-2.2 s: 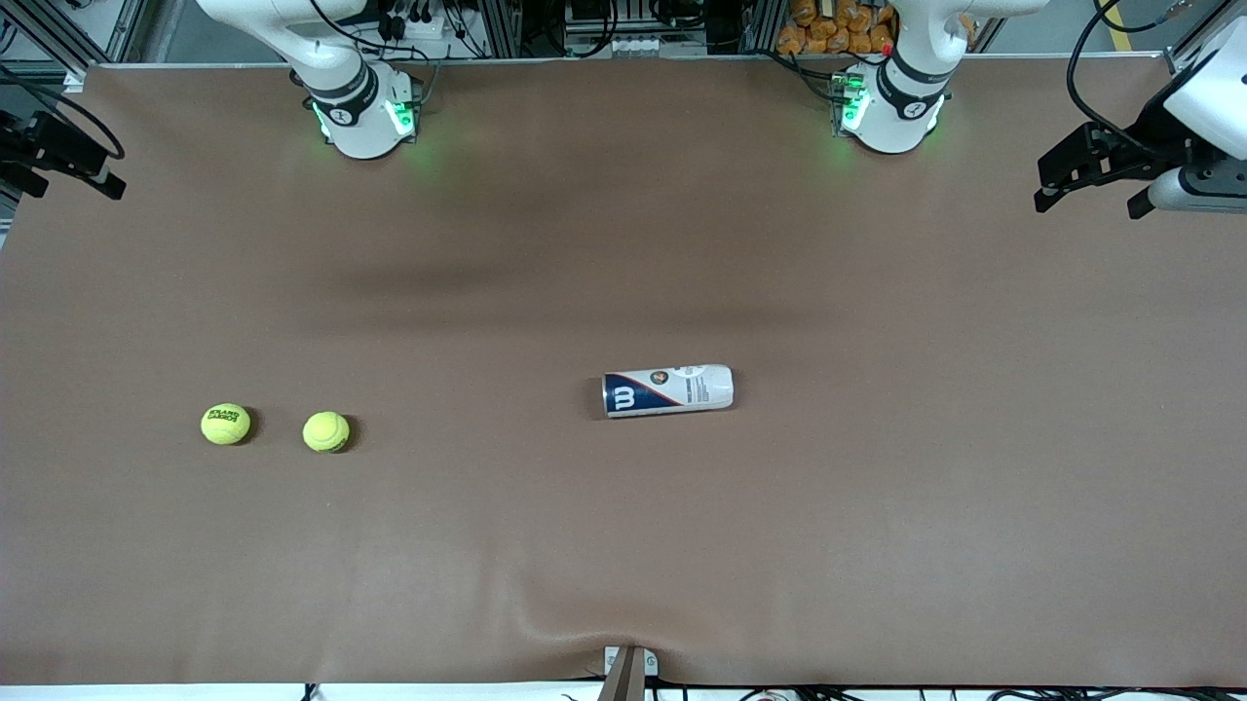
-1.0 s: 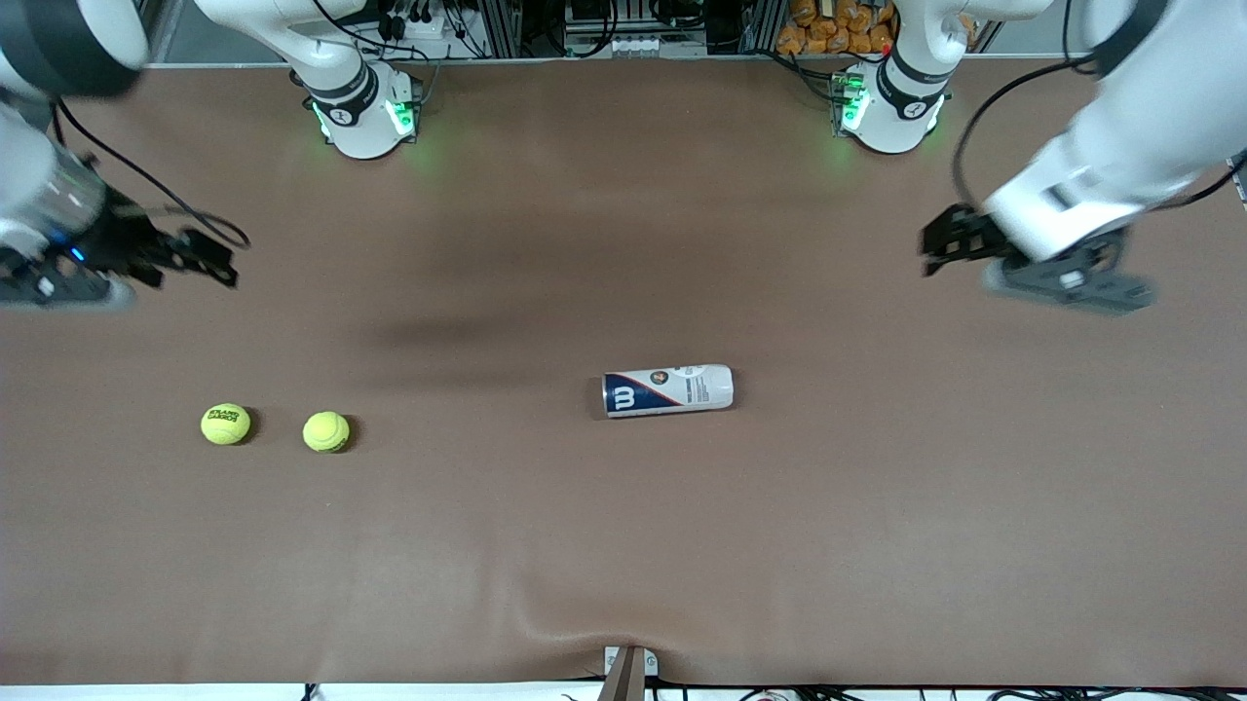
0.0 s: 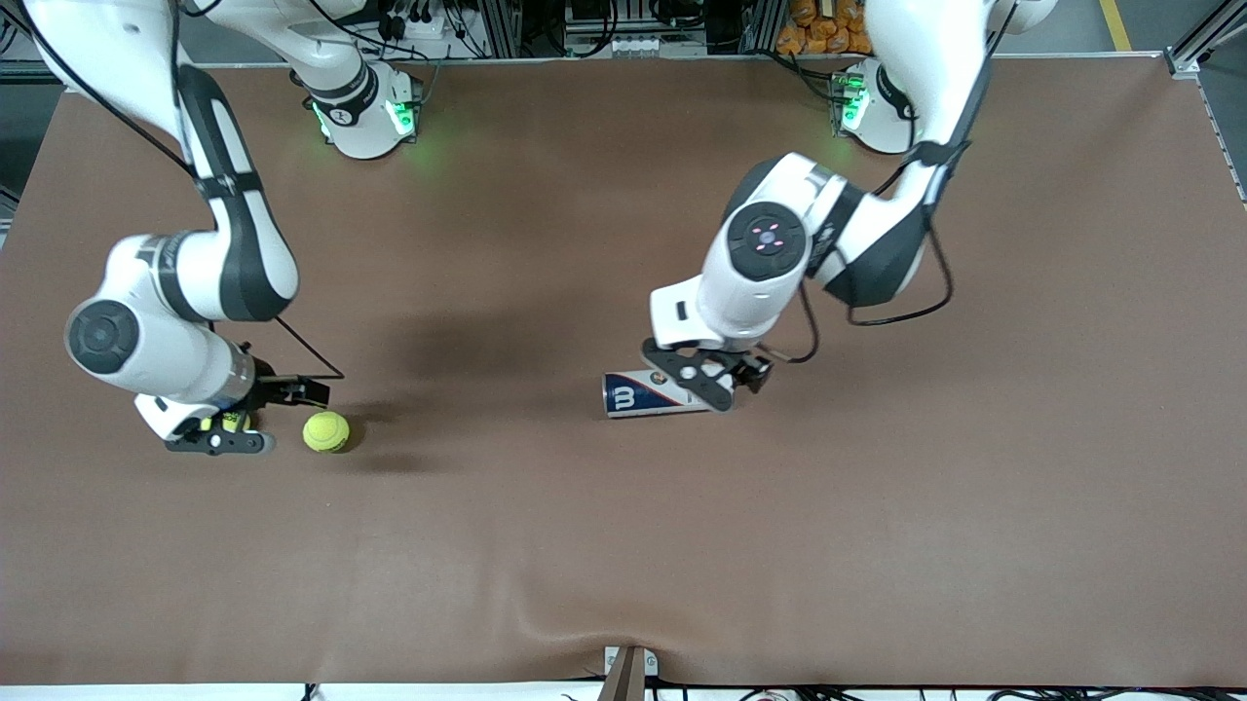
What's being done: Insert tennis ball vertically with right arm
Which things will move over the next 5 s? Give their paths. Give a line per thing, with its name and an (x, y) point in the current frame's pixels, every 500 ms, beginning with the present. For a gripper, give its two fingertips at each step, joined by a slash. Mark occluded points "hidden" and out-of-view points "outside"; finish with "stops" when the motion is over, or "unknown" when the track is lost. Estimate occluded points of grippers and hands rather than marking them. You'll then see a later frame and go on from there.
yellow tennis ball: (327, 432) (327, 432) (327, 432) (327, 432) (322, 436) (311, 431) (318, 422) (334, 415) (350, 408) (367, 401) (406, 388)
robot's left gripper: (685, 345)/(737, 381) (662, 358)/(699, 403) (626, 351)/(652, 398) (622, 368)/(641, 417) (622, 372)/(632, 421) (626, 372)/(631, 421) (629, 370)/(634, 418) (623, 368)/(626, 416) (620, 373)/(624, 419) stops
robot's right gripper: (263, 399)/(319, 400) (287, 424)/(340, 425) (299, 431)/(350, 431) (307, 432)/(346, 432) (302, 438)/(338, 438) (294, 432)/(331, 434) (301, 425)/(338, 427) (303, 418)/(341, 420) (302, 413)/(340, 413) (347, 404)/(385, 401) (395, 392)/(433, 385)

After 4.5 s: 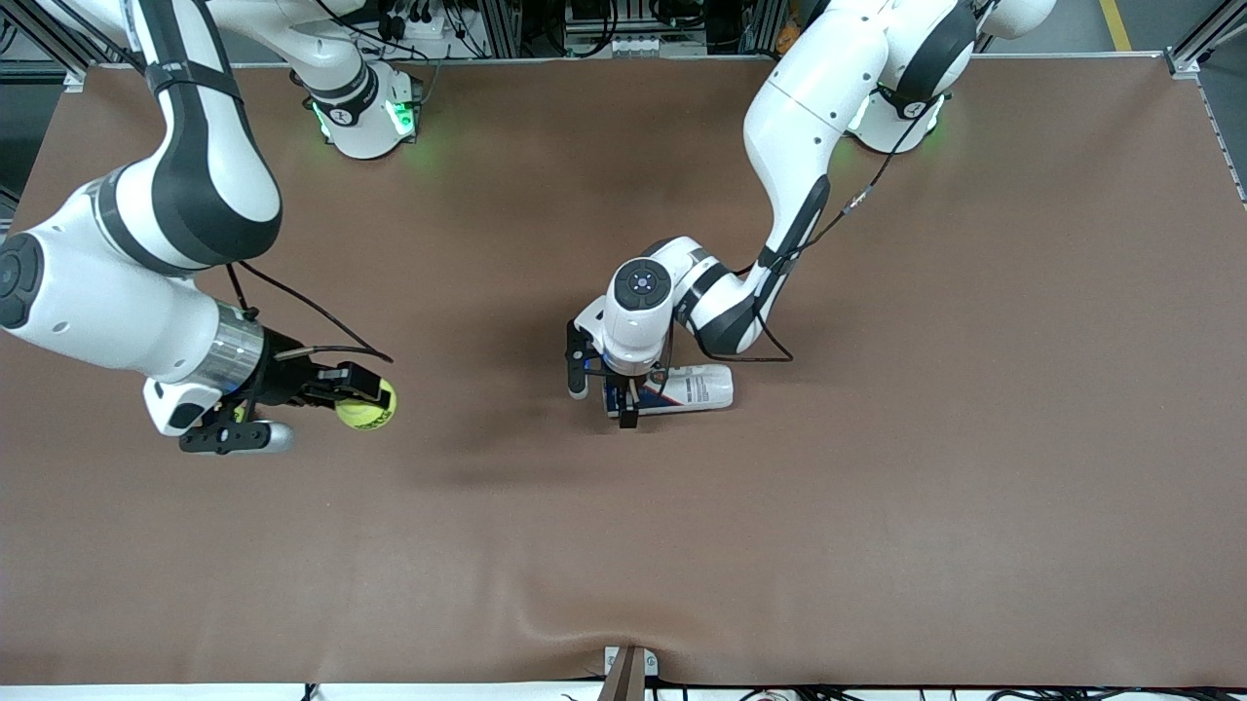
yellow tennis ball: (366, 401) (405, 388) (418, 384) (424, 383) stops
white and blue tennis ball can: (668, 391) (668, 391) (650, 376) (627, 357) (604, 340) (568, 322) (540, 316) (533, 323) stops
robot's left gripper: (620, 373)/(624, 420) (620, 380)/(624, 419) (613, 383)/(617, 420) (580, 371)/(595, 408) (549, 360)/(580, 391) (527, 351)/(570, 366) (507, 339)/(553, 346) stops
robot's right gripper: (346, 404)/(384, 401) (394, 392)/(433, 385) (411, 387)/(447, 380) stops

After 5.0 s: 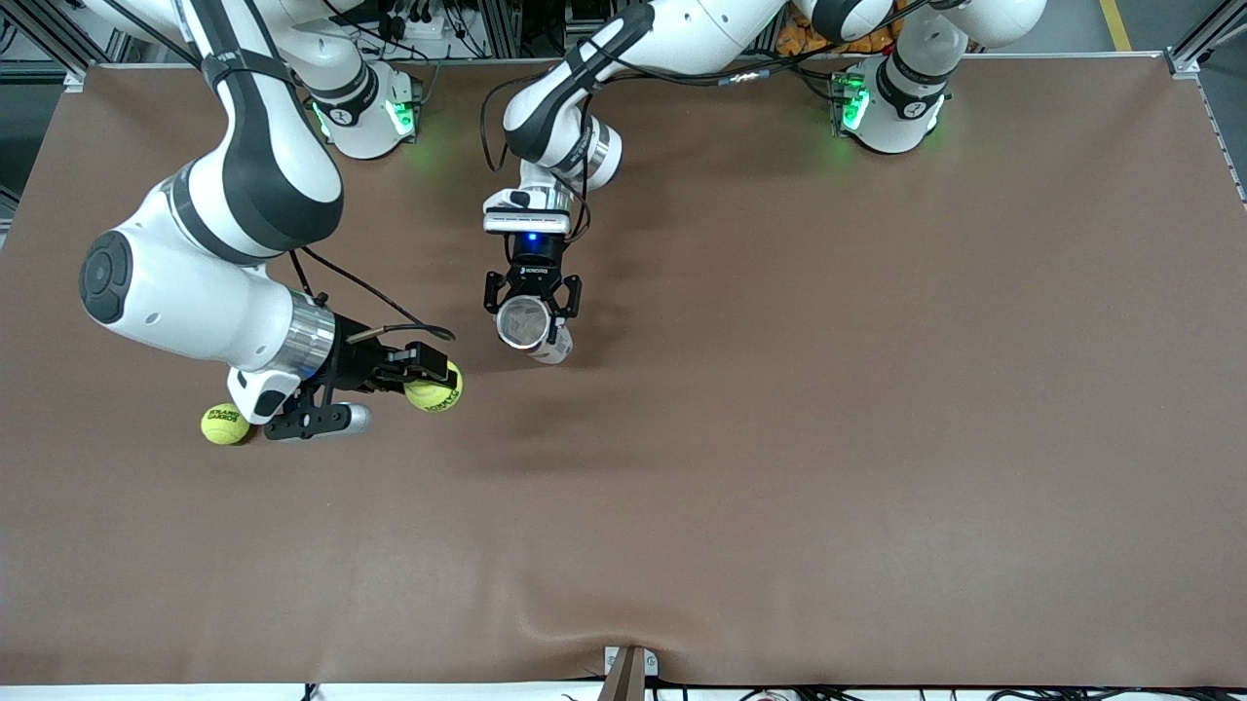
yellow tennis ball: (433, 382) (444, 376) (471, 360) (507, 334) (518, 324) (526, 322) (536, 336) (547, 354) stops
robot's right gripper: (416, 387)/(453, 380) (418, 387)/(455, 379) (460, 363)/(498, 358) (494, 335)/(532, 332) (498, 326)/(535, 324) (510, 315)/(547, 315) (491, 320)/(545, 321) (398, 356)/(454, 352) (282, 385)/(339, 374) (206, 429)/(261, 409) (197, 440)/(248, 418)

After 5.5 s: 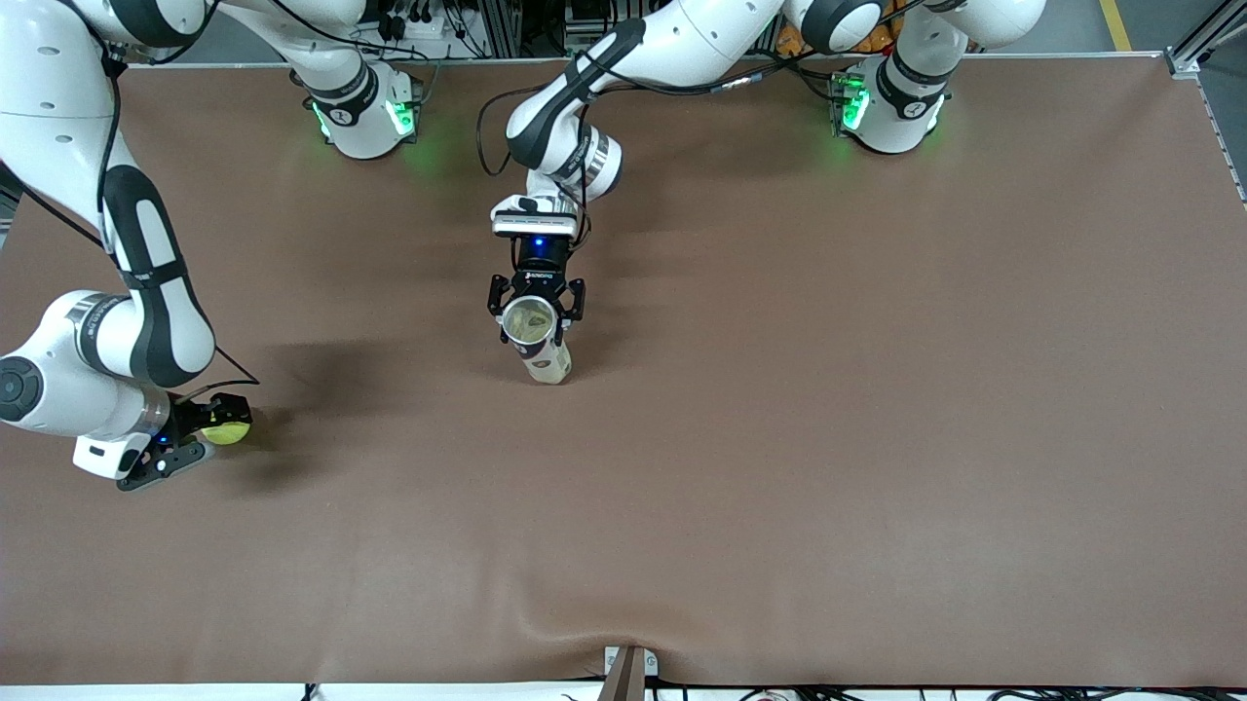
yellow tennis ball with black logo: (226, 425) (224, 425) (221, 426) (227, 425) (259, 413) (336, 375) (438, 330) (501, 313) (530, 318) stops
robot's right gripper: (195, 440)/(245, 418) (192, 442)/(240, 418) (201, 438)/(234, 420) (210, 438)/(242, 421) (235, 428)/(270, 413) (312, 386)/(351, 379) (424, 334)/(466, 334) (486, 303)/(527, 306) (510, 320)/(550, 322) (508, 326)/(548, 329) (496, 327)/(551, 332)

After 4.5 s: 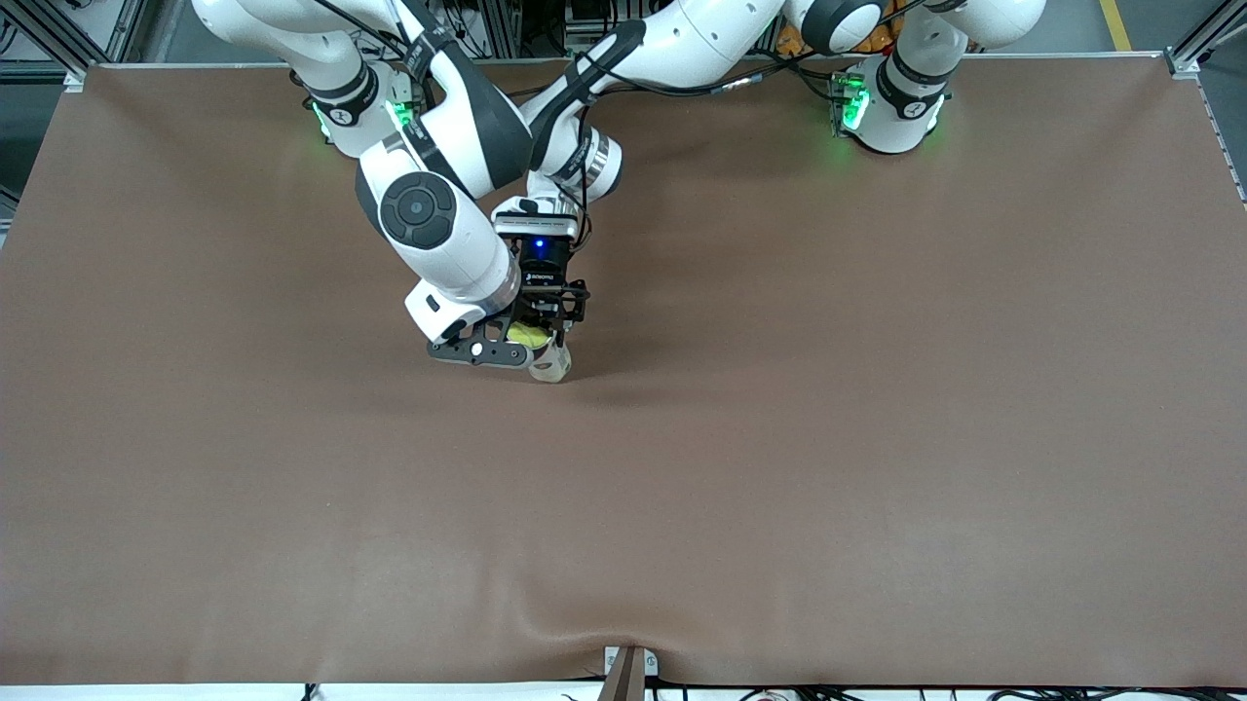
robot's left gripper: (506, 344)/(557, 347) (506, 344)/(557, 347) (506, 344)/(557, 347) (503, 341)/(561, 345) (503, 341)/(561, 345) (503, 341)/(561, 345) (503, 341)/(561, 345) (504, 342)/(562, 345) (510, 326)/(566, 326) (510, 322)/(566, 323) (510, 305)/(564, 305)
robot's right gripper: (508, 326)/(548, 329) (497, 327)/(550, 332) (484, 332)/(542, 336) (322, 370)/(385, 379) (134, 329)/(208, 333) (65, 273)/(146, 274) (60, 268)/(142, 269) (53, 268)/(135, 269) stops

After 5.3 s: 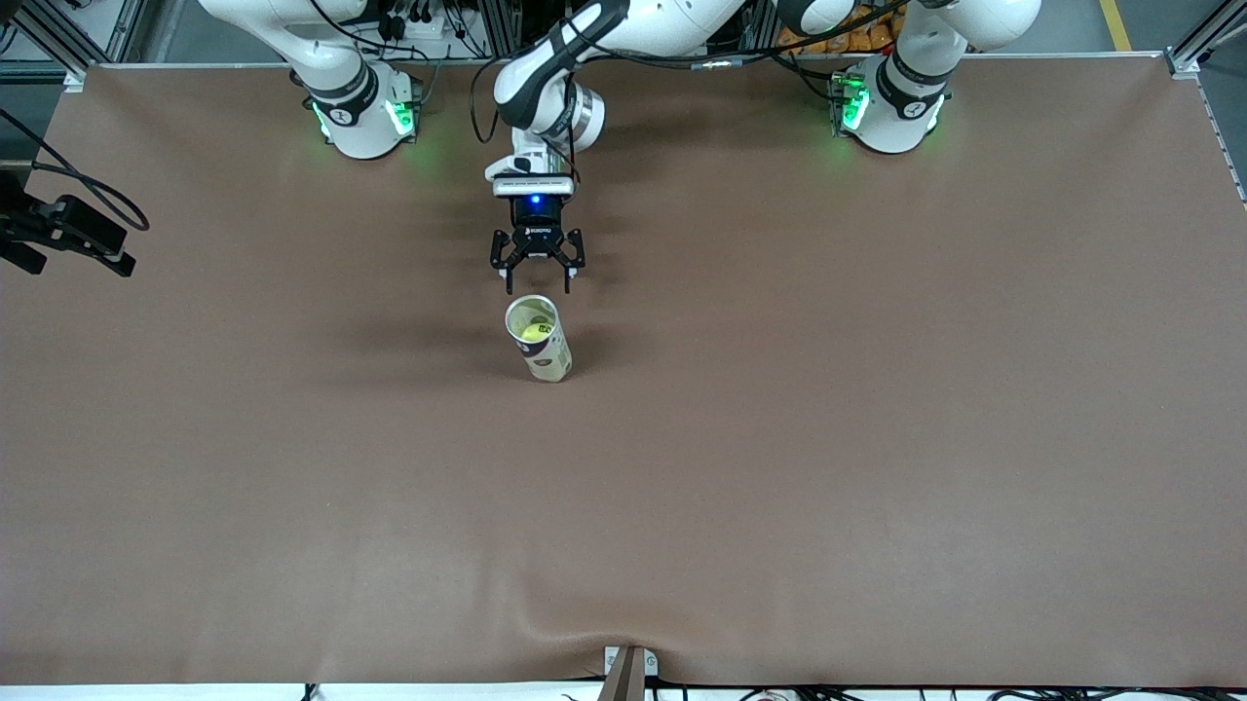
robot's left gripper: (512, 294)/(565, 293) (510, 276)/(562, 274) (500, 248)/(552, 247) (485, 205)/(539, 204) (466, 157)/(526, 157) (465, 128)/(532, 126) (487, 119)/(560, 111) (534, 110)/(615, 98) (597, 104)/(685, 92) (683, 86)/(781, 78) (810, 94)/(919, 93)

